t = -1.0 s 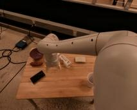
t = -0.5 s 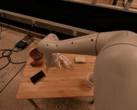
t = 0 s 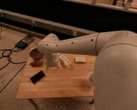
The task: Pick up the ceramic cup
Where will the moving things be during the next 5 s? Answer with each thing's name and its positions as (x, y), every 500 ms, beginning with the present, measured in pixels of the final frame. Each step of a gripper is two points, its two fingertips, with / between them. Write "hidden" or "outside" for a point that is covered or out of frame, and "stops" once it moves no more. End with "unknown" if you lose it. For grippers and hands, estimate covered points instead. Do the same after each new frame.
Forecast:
robot's right gripper: (48, 72)/(61, 71) (48, 72)/(61, 71) (48, 72)/(61, 71) (48, 72)/(61, 71) (48, 72)/(61, 71) (58, 71)/(71, 71) (69, 72)/(82, 74) (77, 75)/(90, 78) (82, 76)/(95, 78) (81, 76)/(94, 78) (81, 78)/(91, 80)

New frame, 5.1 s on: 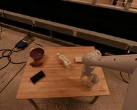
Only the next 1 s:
white cup: (93, 80) (91, 78) (90, 74)
robot's right gripper: (81, 79)/(90, 80) (86, 77)/(87, 77) (85, 73)/(86, 73)

